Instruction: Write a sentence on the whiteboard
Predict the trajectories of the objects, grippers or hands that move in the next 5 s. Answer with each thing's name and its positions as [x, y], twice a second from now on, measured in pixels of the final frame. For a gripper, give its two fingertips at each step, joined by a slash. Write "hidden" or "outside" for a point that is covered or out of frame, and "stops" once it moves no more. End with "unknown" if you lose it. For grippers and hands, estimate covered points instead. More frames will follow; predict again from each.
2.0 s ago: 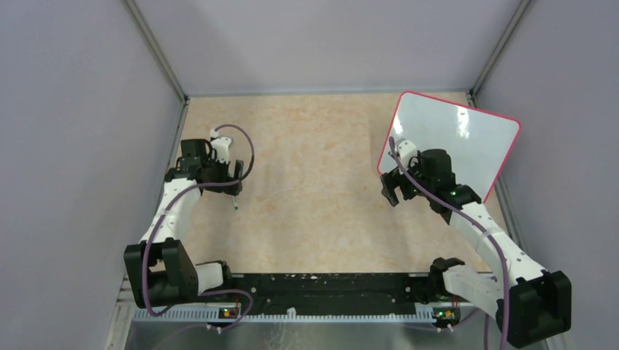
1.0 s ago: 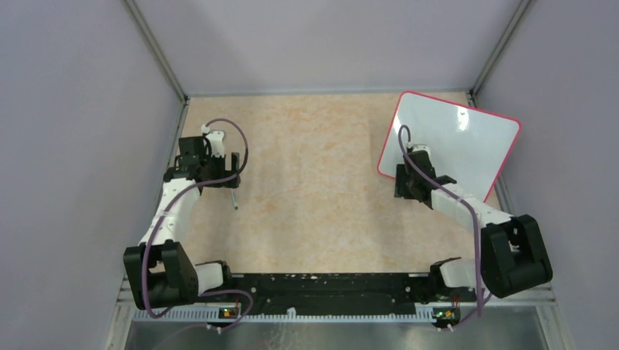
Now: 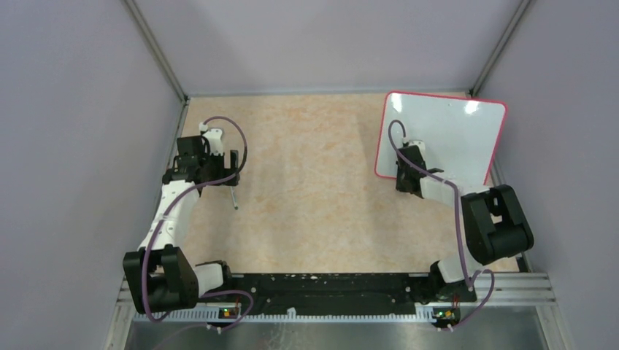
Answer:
red-framed whiteboard: [439, 139] [414, 141] [372, 153] [353, 164] [353, 167] [353, 167] [353, 167] [352, 168] [348, 174] [339, 185] [335, 193]
robot's right gripper: [403, 185]/[405, 185] [389, 190]/[391, 189] [370, 208]/[372, 207] [364, 218]/[365, 216] [356, 225]/[370, 207] [386, 197]/[395, 189] [387, 191]/[394, 183] [391, 188]/[391, 187] [386, 197]/[386, 197] [381, 202]/[381, 202] [377, 210]/[377, 209]

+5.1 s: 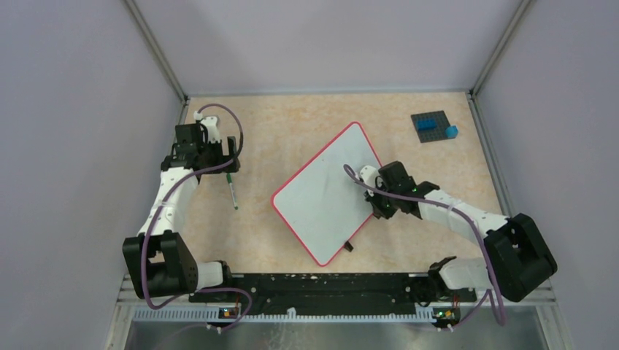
white marker pen: [232, 191] [232, 191] [232, 191] [232, 191] [231, 190] [225, 143] [235, 96] [251, 99] [258, 105] [266, 111] [304, 121]
green marker cap: [228, 178] [228, 178] hidden hidden hidden [220, 121] [224, 73] [240, 75] [248, 82] [257, 88] [292, 103]
robot's left gripper: [212, 165]/[238, 164] [212, 167]/[238, 166] [213, 179]/[236, 178] [222, 192]/[238, 190] [230, 190]/[233, 189] [227, 148]/[228, 148] [233, 88]/[234, 88] [253, 97]/[253, 97] [262, 105]/[262, 105] [264, 111]/[264, 110] [258, 107]/[270, 119]
robot's right gripper: [376, 211]/[376, 210] [370, 219]/[379, 208] [357, 202]/[372, 182] [355, 178]/[373, 158] [351, 158]/[373, 137] [334, 134]/[355, 113] [313, 125]/[327, 107] [282, 131]/[286, 121] [265, 131]/[268, 124] [264, 133]/[264, 133] [313, 136]/[313, 136]

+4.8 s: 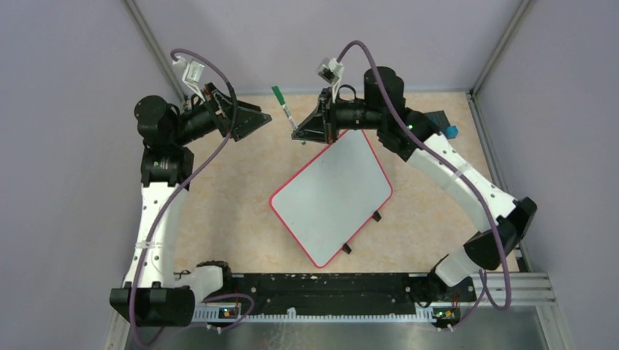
white marker pen: [290, 116] [332, 132] [336, 145] [328, 151] [325, 153] [325, 150] [324, 139] [324, 134] [327, 134] [332, 139] [334, 140]
green marker cap: [279, 95] [318, 120] [317, 137] hidden hidden hidden [301, 134] [301, 134] [303, 134] [308, 138] [309, 138]
robot's left gripper: [261, 107]/[270, 115] [268, 119]/[277, 128] [299, 129]/[304, 134] [314, 141]/[316, 143] [318, 150]/[318, 151] [316, 149]/[317, 150] [308, 137]/[308, 138] [308, 137]/[307, 138] [310, 136]/[309, 138] [315, 141]/[315, 142] [317, 142]/[317, 143]
robot's right gripper: [292, 135]/[292, 135] [342, 141]/[342, 141] [348, 151]/[348, 151] [340, 156]/[340, 156] [341, 155]/[341, 155] [337, 170]/[345, 141] [344, 143]/[349, 125] [335, 137]/[334, 132] [329, 136]/[329, 134] [326, 137]/[326, 136] [324, 138]/[324, 136]

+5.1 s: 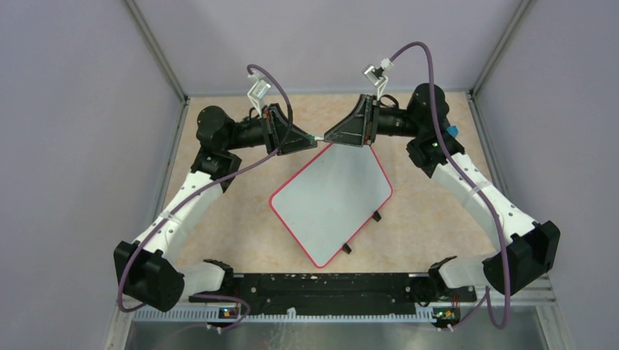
white marker pen: [334, 140] [334, 140] [335, 143] [336, 147] [340, 147] [353, 138] [366, 129] [371, 142] [373, 160] [374, 164] [374, 167]
robot's left gripper: [317, 141]/[317, 142] [317, 141]/[317, 142] [316, 141]/[316, 145] [312, 139]/[312, 145] [312, 144]/[312, 149] [311, 147]/[311, 147] [272, 132]/[272, 132] [237, 152]/[237, 152] [235, 187]/[235, 187] [237, 192]/[240, 194] [235, 186]/[246, 193]
robot's right gripper: [324, 138]/[324, 136] [323, 141]/[323, 140] [323, 143]/[323, 142] [326, 150]/[326, 150] [326, 150]/[326, 150] [328, 149]/[328, 148] [359, 129]/[359, 129] [371, 140]/[371, 140] [374, 160]/[374, 160] [375, 163]/[375, 162] [376, 166]/[376, 166]

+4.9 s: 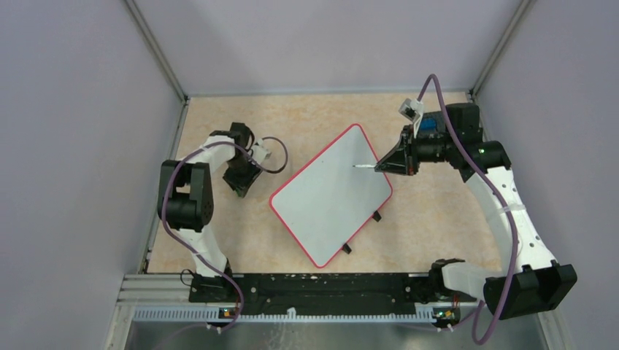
white marker pen: [374, 166] [374, 167] [374, 171] [375, 175] [375, 177] [375, 180] [373, 183] [359, 186] [338, 190] stops
robot's left gripper: [235, 189]/[244, 195] [237, 148]/[252, 157] [280, 125]/[287, 131] [316, 145]/[322, 149] [327, 157]/[330, 159] [332, 160]/[334, 161] [332, 151]/[339, 160] [271, 130]/[286, 140] [273, 161]/[283, 171] [287, 169]/[292, 175] [300, 172]/[301, 173]
robot's right gripper: [376, 166]/[376, 166] [376, 167]/[377, 166] [376, 170]/[377, 169] [377, 175]/[378, 174] [377, 177]/[377, 176] [377, 180]/[377, 179] [374, 182]/[374, 182] [359, 186]/[359, 186] [337, 190]/[337, 189] stops

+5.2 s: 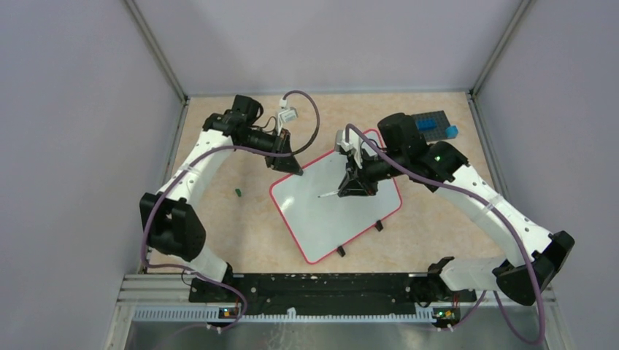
white marker pen: [339, 192] [339, 191] [325, 186] [311, 182] [306, 184] [303, 183] [301, 181] [299, 181] [300, 183] [302, 187] [308, 194]
robot's right gripper: [338, 192]/[338, 191] [338, 191]/[338, 191] [322, 188]/[322, 187] [309, 183]/[310, 182] [304, 187]/[304, 186] [303, 185]/[303, 184] [299, 184]/[299, 183] [298, 182]/[298, 181] [298, 182]/[298, 182] [301, 188]/[301, 187] [305, 196]/[305, 195]

